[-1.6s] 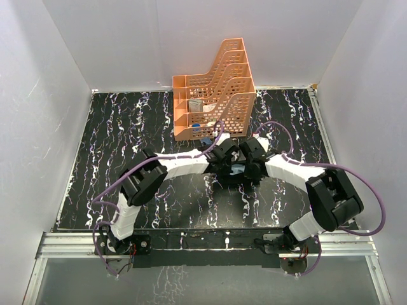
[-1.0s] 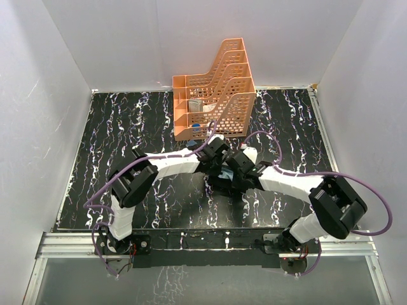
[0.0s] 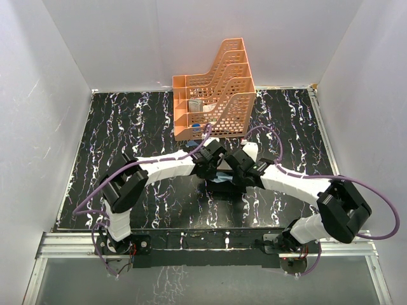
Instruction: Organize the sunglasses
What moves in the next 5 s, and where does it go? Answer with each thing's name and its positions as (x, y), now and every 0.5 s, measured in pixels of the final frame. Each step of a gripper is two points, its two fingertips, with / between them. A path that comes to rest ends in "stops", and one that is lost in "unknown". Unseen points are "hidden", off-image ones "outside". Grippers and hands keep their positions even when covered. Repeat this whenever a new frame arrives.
light blue cleaning cloth: (222, 179) (223, 173) (224, 169) (226, 170) (227, 171) (227, 174) (227, 175) stops
robot's left gripper: (210, 177)/(211, 177) (214, 169)/(215, 170) (215, 166)/(216, 166) (213, 167)/(214, 167) (213, 168)/(213, 168) (211, 172)/(212, 172) (211, 173)/(212, 173) (211, 175)/(212, 175) stops
robot's right gripper: (237, 180)/(239, 180) (235, 171)/(236, 172) (236, 167)/(237, 167) (241, 165)/(242, 165) (241, 168)/(243, 168) (242, 176)/(243, 176) (242, 178)/(243, 178) stops

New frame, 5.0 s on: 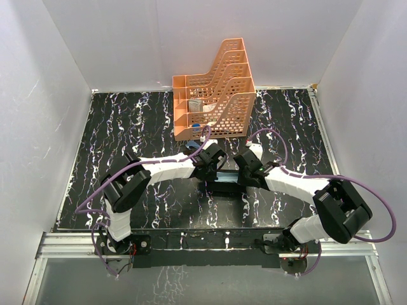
robot's left gripper: (210, 178)/(211, 178) (211, 179)/(212, 179) (212, 179)/(212, 179) (211, 179)/(212, 179) (209, 178)/(211, 179) (210, 176)/(212, 176) (211, 174)/(212, 174) (212, 172)/(213, 172) (213, 167)/(213, 167) (216, 163)/(217, 163) (216, 166)/(217, 166)
robot's right gripper: (241, 180)/(243, 180) (242, 179)/(243, 179) (242, 180)/(244, 180) (242, 180)/(244, 180) (242, 179)/(244, 179) (242, 177)/(244, 178) (241, 175)/(242, 176) (239, 175)/(240, 175) (230, 177)/(231, 177) (231, 194)/(232, 194) (231, 194)/(232, 194)

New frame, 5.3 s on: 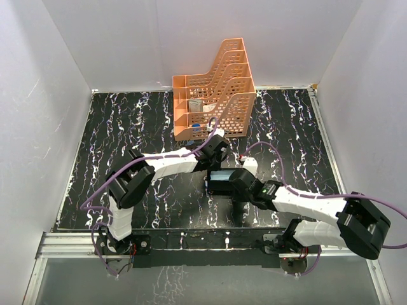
black glasses case: (226, 180) (227, 180) (228, 180) (229, 181) (231, 183) (232, 185) (233, 185) (233, 185) (233, 184) stops
robot's left gripper: (216, 166)/(216, 166) (213, 171)/(214, 171) (214, 173)/(214, 173) (213, 173)/(214, 174) (213, 180)/(214, 180) (216, 185)/(217, 185) (215, 185)/(216, 186) (215, 186)/(216, 186) (215, 187)/(215, 187) stops
robot's right gripper: (233, 193)/(235, 193) (240, 187)/(242, 187) (241, 181)/(242, 181) (243, 178)/(244, 178) (243, 180)/(244, 180) (242, 179)/(243, 179) (238, 173)/(239, 173) (236, 170)/(237, 170) (233, 166)/(234, 166) (230, 163)/(231, 163) (229, 161)/(230, 162)

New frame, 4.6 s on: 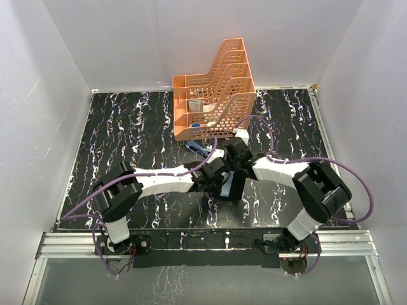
blue sunglasses: (202, 151) (202, 151) (202, 151) (202, 151) (202, 151) (202, 152) (203, 152) (205, 150) (210, 150) (227, 164) (236, 177)
robot's left gripper: (215, 188)/(216, 188) (209, 184)/(210, 184) (183, 169)/(186, 169) (178, 171)/(184, 171) (177, 171)/(182, 171) (178, 172)/(183, 171) (178, 172)/(184, 171) (178, 172)/(183, 171) (180, 172)/(185, 171) (189, 176)/(194, 176) (196, 179)/(201, 178)
robot's right gripper: (228, 163)/(230, 163) (229, 159)/(231, 159) (222, 154)/(226, 154) (204, 149)/(211, 147) (200, 147)/(207, 146) (200, 150)/(205, 149) (201, 150)/(203, 150) (201, 155)/(203, 155) (209, 149)/(212, 149) (228, 161)/(230, 161) (235, 174)/(237, 175)

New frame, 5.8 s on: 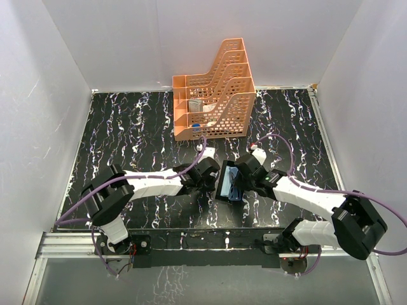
robot's left gripper: (209, 184)/(214, 184) (212, 186)/(216, 187) (214, 188)/(217, 188) stops
robot's right gripper: (234, 181)/(237, 182) (233, 178)/(235, 179) (229, 176)/(232, 177) (230, 175)/(233, 176) (232, 174)/(234, 175) (232, 178)/(234, 179) (229, 177)/(232, 178) (226, 178)/(228, 179) stops

